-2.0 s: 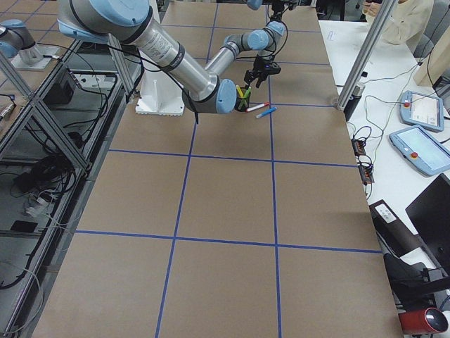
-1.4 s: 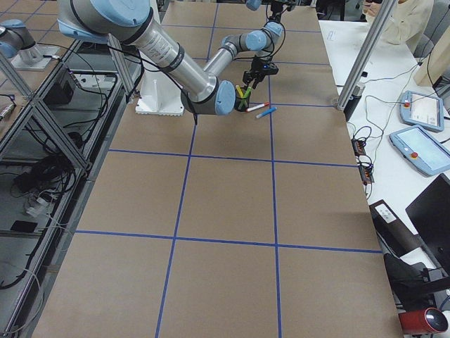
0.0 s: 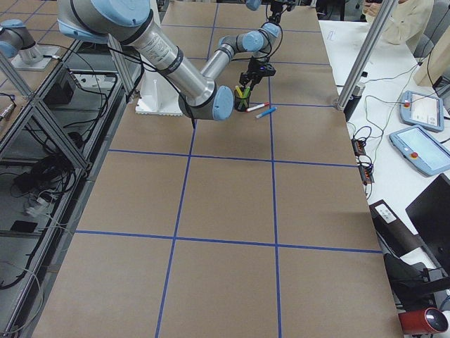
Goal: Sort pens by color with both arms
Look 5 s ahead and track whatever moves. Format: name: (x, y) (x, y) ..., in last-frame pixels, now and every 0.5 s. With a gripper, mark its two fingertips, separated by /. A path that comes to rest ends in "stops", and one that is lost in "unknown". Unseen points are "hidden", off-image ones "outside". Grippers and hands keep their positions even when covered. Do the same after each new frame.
green marker: (245, 98) (244, 98) (244, 98) (243, 98) (242, 98) (242, 97) (242, 97) (243, 92) (248, 84) (261, 72) (269, 68)
robot's right gripper: (249, 90)/(242, 91) (247, 91)/(243, 91) (246, 91)/(244, 91) (246, 91)/(243, 91) (246, 90)/(241, 90) (244, 89)/(239, 90) (242, 90)/(240, 91) (243, 86)/(241, 87) (245, 75)/(243, 75) (254, 59)/(252, 60) (271, 57)/(270, 60)

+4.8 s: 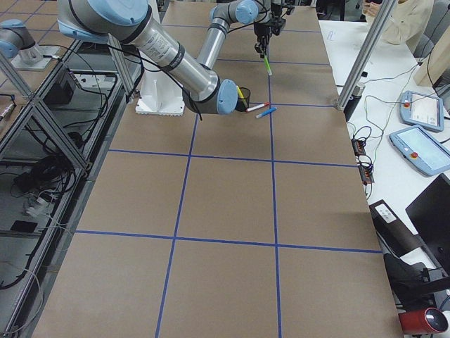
green marker: (268, 65) (271, 72) (274, 78) (272, 84) (270, 90) (265, 94) (261, 98) stops
robot's left gripper: (272, 34)/(268, 38) (270, 36)/(266, 39) (269, 37)/(266, 40) (268, 37)/(265, 40) (268, 37)/(265, 40) (268, 37)/(265, 40) (269, 37)/(266, 40) (272, 37)/(270, 40) (266, 47)/(265, 51) (259, 62)/(255, 66) (254, 71)/(247, 76)
robot's right gripper: (263, 56)/(262, 58) (276, 61)/(276, 63) (271, 72)/(272, 74) (265, 81)/(266, 83) (264, 85)/(266, 86) (262, 83)/(265, 86) (258, 76)/(264, 84) (264, 77)/(269, 88) (277, 93)/(282, 105) (289, 102)/(292, 115) (294, 109)/(295, 123)

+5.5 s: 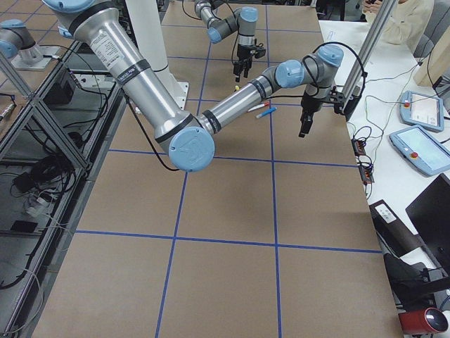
yellow marker: (242, 96) (242, 96) (242, 96) (242, 96) (242, 96) (242, 96) (241, 96) (241, 93) (242, 83) (248, 77) (254, 71)
robot's left gripper: (245, 79)/(237, 83) (238, 84)/(231, 88) (237, 86)/(231, 90) (238, 87)/(233, 90) (238, 88)/(234, 91) (237, 89)/(235, 90) (237, 89)/(235, 90) (236, 85)/(234, 86) (238, 73)/(237, 74) (247, 60)/(245, 61) (250, 58)/(250, 59)
robot's right gripper: (302, 121)/(301, 136) (304, 126)/(302, 142) (304, 129)/(302, 145) stops

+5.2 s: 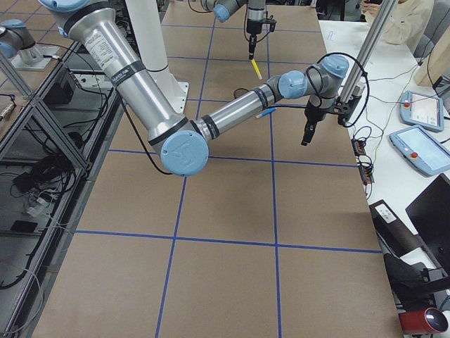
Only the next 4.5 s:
yellow marker: (257, 69) (262, 75) (267, 81) hidden hidden hidden hidden hidden hidden (259, 96)
robot's left gripper: (251, 59)/(251, 60) (255, 67)/(256, 68) (262, 74)/(263, 75) (258, 79)/(259, 80) (258, 80)/(259, 82) (257, 73)/(260, 79) (271, 48)/(271, 54) (284, 14)/(281, 19) outside outside
robot's right gripper: (307, 128)/(304, 144) (307, 128)/(303, 143) (306, 127)/(303, 143) (306, 127)/(303, 142) (306, 127)/(303, 142) (307, 126)/(304, 142) (315, 128)/(314, 146) (317, 149)/(321, 170) (300, 175)/(307, 198) (265, 194)/(270, 218)

